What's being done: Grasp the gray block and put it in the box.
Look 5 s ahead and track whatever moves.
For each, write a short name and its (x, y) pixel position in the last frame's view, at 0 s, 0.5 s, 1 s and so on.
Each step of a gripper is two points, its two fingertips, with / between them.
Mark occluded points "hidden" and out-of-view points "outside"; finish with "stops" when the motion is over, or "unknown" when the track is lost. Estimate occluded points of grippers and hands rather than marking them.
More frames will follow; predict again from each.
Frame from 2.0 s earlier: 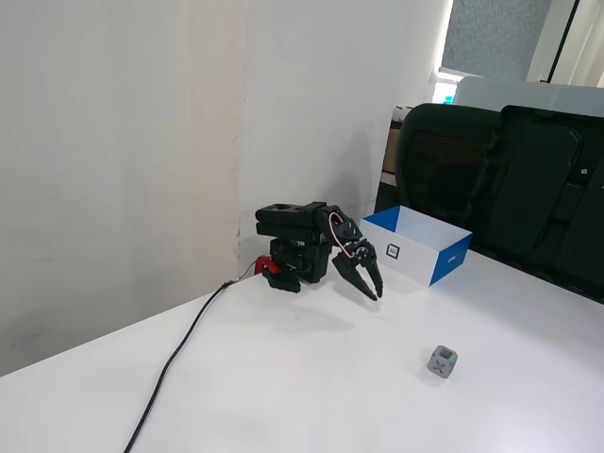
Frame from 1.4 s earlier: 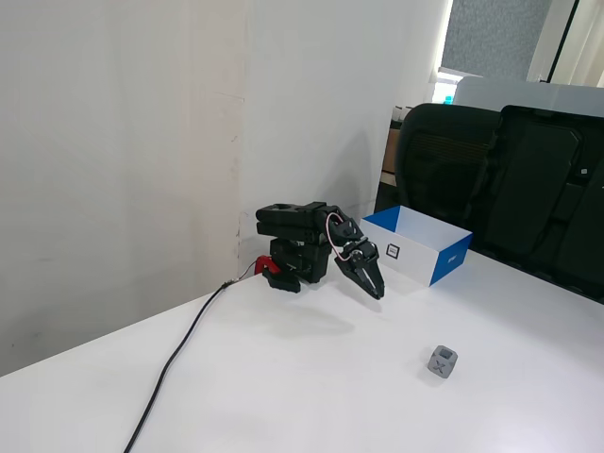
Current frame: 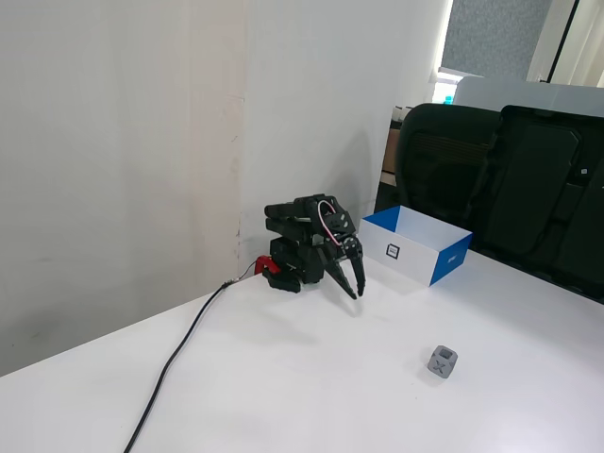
black gripper: (356, 299)/(361, 295) (373, 294)/(391, 286) (391, 290)/(421, 276) (404, 297)/(436, 283) (412, 315)/(446, 298) (419, 331)/(455, 314) (427, 339)/(459, 321) (431, 358)/(463, 340) (433, 368)/(462, 351) (430, 370)/(456, 355) (428, 371)/(452, 357)

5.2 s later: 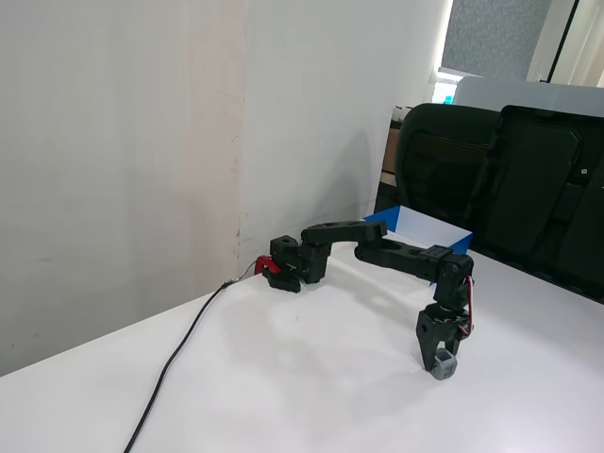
gray block: (443, 364) (423, 360) (421, 325) (420, 281) (424, 248) (428, 233) (428, 226) (425, 219) (419, 212) hidden hidden
black gripper: (428, 371)/(450, 358) (410, 364)/(432, 356) (407, 329)/(431, 321) (408, 287)/(429, 275) (414, 256)/(432, 241) (419, 242)/(434, 227) (420, 234)/(433, 220) (418, 227)/(429, 214) (413, 221)/(423, 208) (415, 226)/(423, 217) (418, 231)/(424, 226)

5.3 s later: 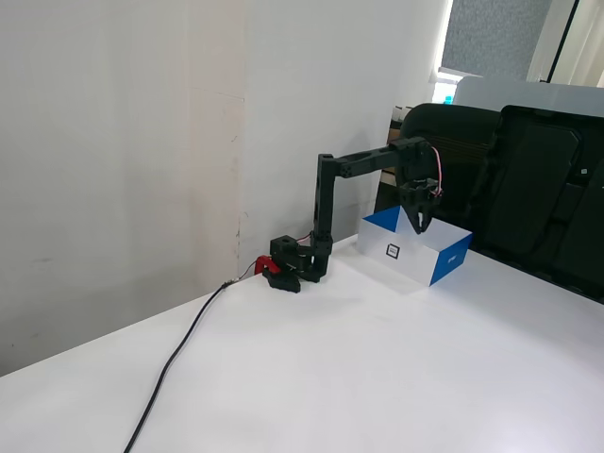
black gripper: (419, 234)/(424, 231) (421, 250)/(426, 247) (411, 272)/(417, 270) (389, 289)/(395, 287) (383, 300)/(388, 298) (380, 303)/(385, 300) (377, 306)/(382, 302) (376, 306)/(381, 303) (378, 303)/(382, 299) stops

